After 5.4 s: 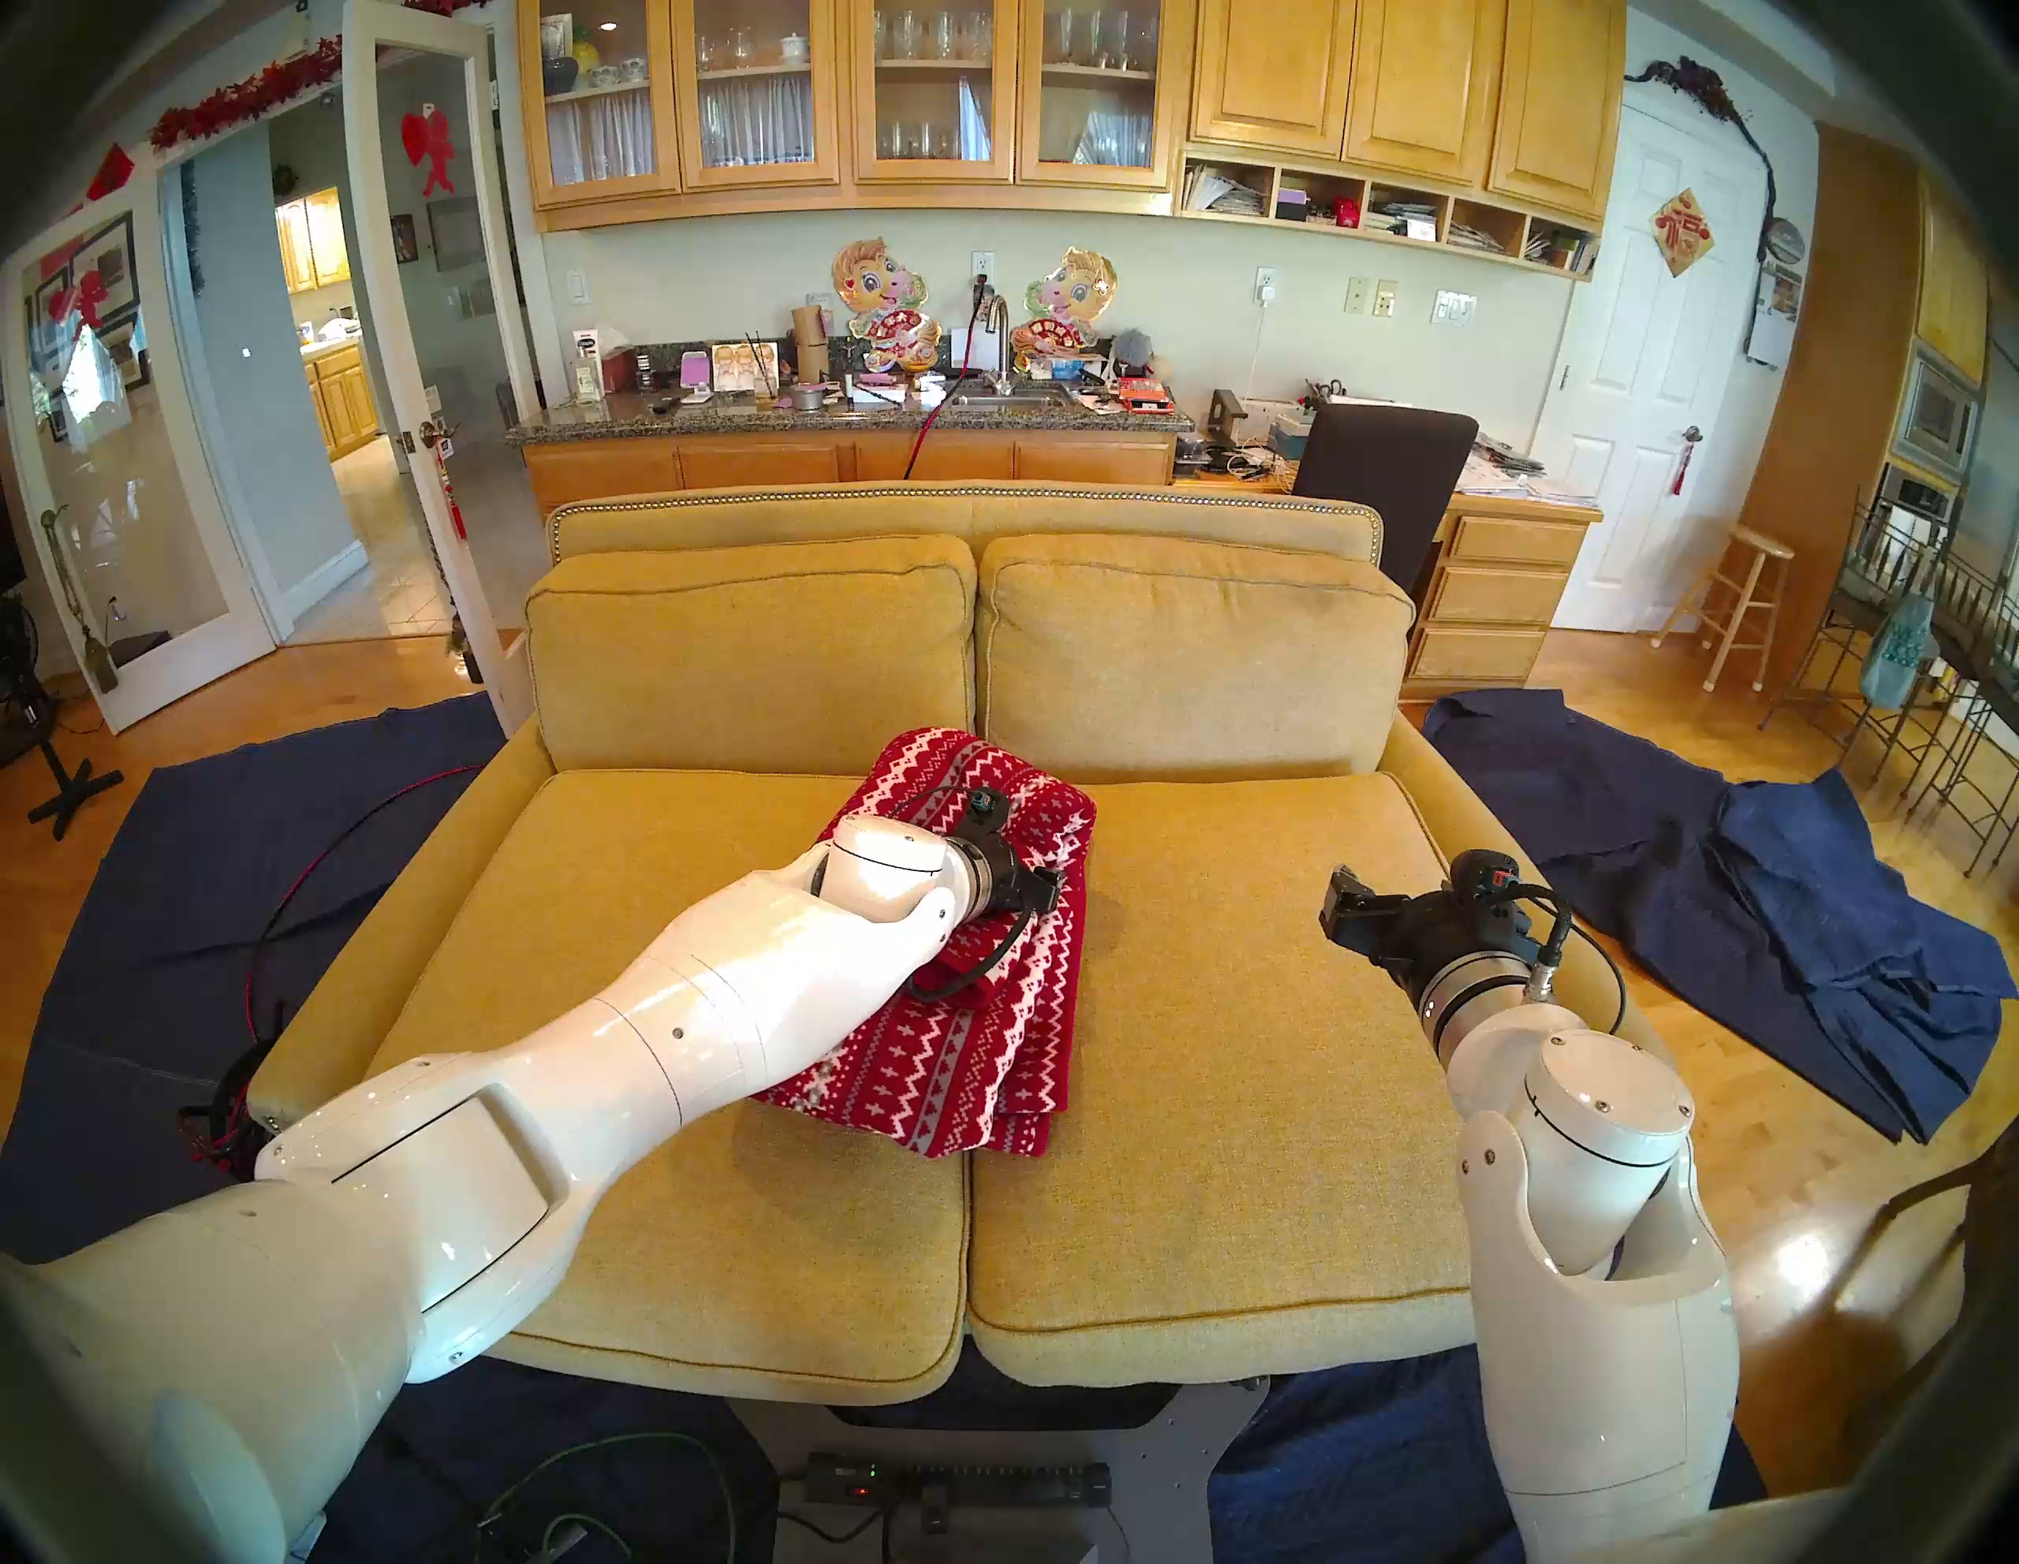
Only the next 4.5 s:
robot's left gripper: [974, 859]/[1044, 883] [973, 860]/[1043, 882] [963, 836]/[1034, 856] [950, 786]/[1022, 802] [950, 750]/[1024, 763] [930, 759]/[1010, 766] [959, 732]/[1039, 736] [957, 730]/[1036, 732] [962, 743]/[1039, 745] [975, 788]/[1049, 800]

